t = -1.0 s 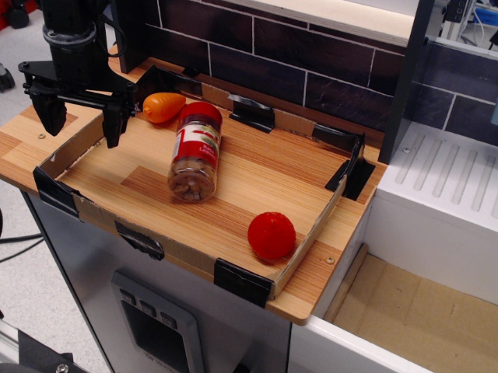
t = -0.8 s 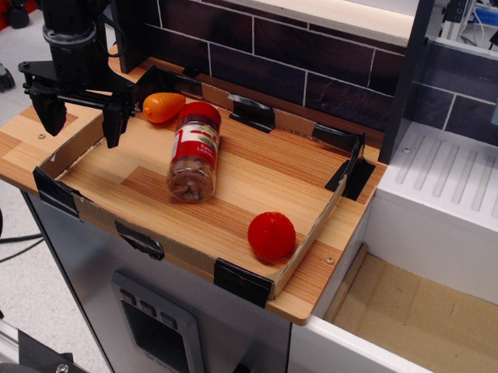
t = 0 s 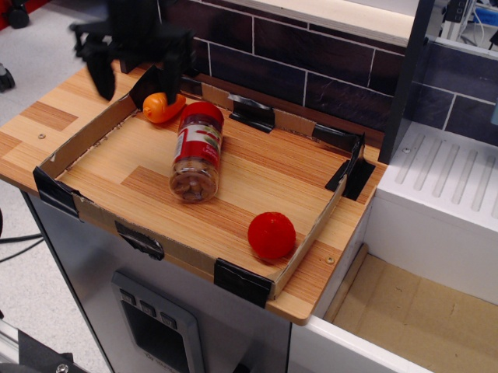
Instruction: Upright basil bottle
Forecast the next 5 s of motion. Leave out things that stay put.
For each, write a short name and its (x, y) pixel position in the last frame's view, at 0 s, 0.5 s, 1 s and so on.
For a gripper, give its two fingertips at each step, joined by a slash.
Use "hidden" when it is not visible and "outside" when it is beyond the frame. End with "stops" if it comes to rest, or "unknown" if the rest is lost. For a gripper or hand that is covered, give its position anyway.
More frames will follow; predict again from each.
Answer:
basil bottle with red cap: (198, 152) (197, 152) (200, 152) (202, 152) (201, 152) (204, 152) (212, 145) (215, 121) (212, 109) (202, 124) (198, 138)
black robot gripper: (107, 99)/(170, 104) (148, 95)/(209, 99) (175, 107)/(233, 110) (180, 118)/(236, 122) (181, 128)/(234, 134) (183, 130)/(235, 136) (190, 116)/(244, 122) (188, 88)/(246, 93) (181, 75)/(241, 78) (170, 78)/(232, 82) (165, 68)/(231, 74)

